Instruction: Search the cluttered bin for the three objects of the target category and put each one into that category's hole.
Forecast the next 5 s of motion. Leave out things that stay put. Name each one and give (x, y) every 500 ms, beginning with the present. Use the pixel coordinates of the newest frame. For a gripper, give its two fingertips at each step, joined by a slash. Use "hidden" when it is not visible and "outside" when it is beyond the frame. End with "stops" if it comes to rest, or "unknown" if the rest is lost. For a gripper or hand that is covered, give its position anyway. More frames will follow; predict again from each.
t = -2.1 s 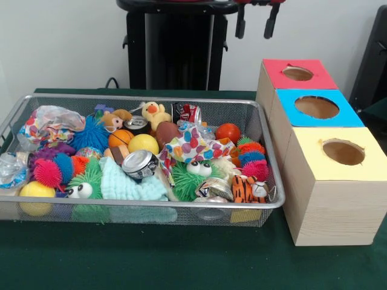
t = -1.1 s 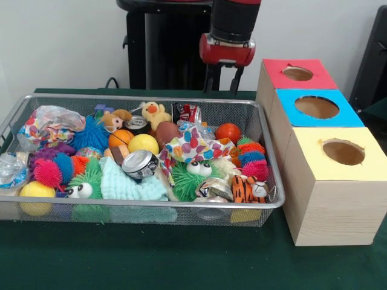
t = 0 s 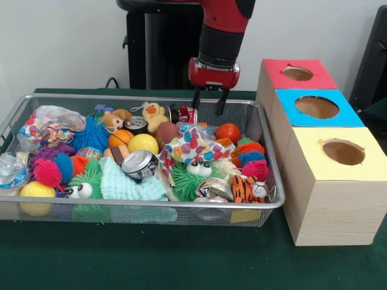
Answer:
crushed clear plastic bottle: (197, 133) (197, 134) (200, 133) (200, 133) (200, 133) (200, 133) (200, 133) (202, 132) (212, 130) (207, 130) (219, 131)
brown toy football: (167, 135) (168, 135) (169, 136) (169, 136) (169, 136) (169, 136) (169, 136) (170, 136) (171, 138) (169, 148) hidden
robot gripper: (194, 112)/(218, 115) (194, 105)/(220, 108) (207, 94)/(235, 97) (217, 98)/(245, 103) (211, 103)/(239, 110) (201, 104)/(229, 112) (183, 105)/(212, 112) (163, 112)/(191, 120) (167, 127)/(193, 131) (161, 141)/(189, 142) (174, 143)/(201, 144)

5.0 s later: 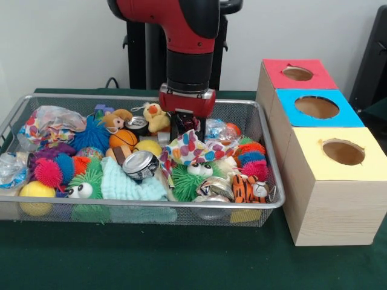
crushed clear plastic bottle: (219, 131) (235, 122) (236, 124) (236, 124) (236, 124) (236, 124) (236, 124) (236, 124) (236, 124) (237, 124) (239, 125)
robot gripper: (174, 143)/(201, 144) (202, 129)/(229, 132) (225, 117)/(252, 118) (231, 109)/(258, 111) (233, 109)/(259, 111) (234, 104)/(260, 107) (224, 103)/(251, 107) (218, 102)/(244, 106) (205, 104)/(231, 109) (198, 113)/(225, 117) (198, 128)/(225, 132)

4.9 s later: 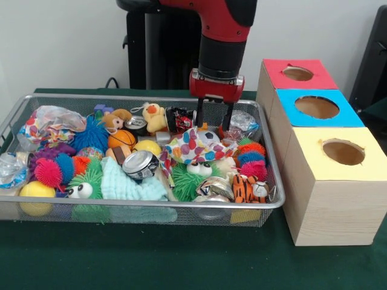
crushed clear plastic bottle: (239, 125) (237, 125) (238, 123) (242, 116) (244, 115) (249, 113) (247, 105) (243, 97) (239, 98) (233, 111) (233, 111)
robot gripper: (198, 127)/(225, 130) (198, 134)/(224, 137) (198, 134)/(224, 136) (205, 128)/(232, 129) (215, 128)/(241, 128) (230, 129)/(256, 127) (229, 121)/(255, 120) (228, 111)/(253, 110) (232, 110)/(258, 109) (236, 111)/(262, 112) (240, 113)/(267, 115)

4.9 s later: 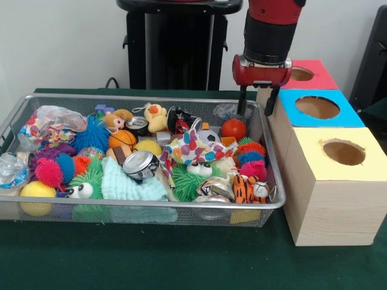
robot gripper: (241, 114)/(267, 115) (237, 110)/(265, 111) (220, 98)/(247, 100) (208, 88)/(233, 90) (214, 76)/(238, 79) (242, 68)/(265, 70) (247, 66)/(269, 69) (236, 73)/(257, 77) (228, 81)/(249, 85) (221, 91)/(242, 94) (213, 95)/(234, 100)

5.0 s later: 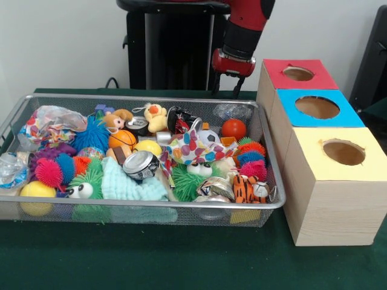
robot gripper: (213, 95)/(234, 100) (213, 95)/(234, 100) (219, 97)/(240, 101) (234, 99)/(256, 102) (243, 102)/(266, 104) (241, 102)/(264, 105) (237, 102)/(260, 105) (228, 101)/(252, 105) (220, 101)/(244, 106) stops

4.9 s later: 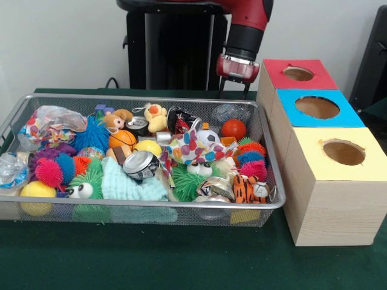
crushed clear plastic bottle: (231, 112) (231, 112) (231, 112) (231, 115) (231, 118) stops
robot gripper: (219, 102)/(242, 107) (219, 102)/(243, 106) (220, 102)/(243, 106) (224, 100)/(248, 103) (228, 97)/(253, 101) (228, 97)/(253, 100) (228, 97)/(253, 100) (227, 98)/(252, 100) (225, 101)/(249, 100) stops

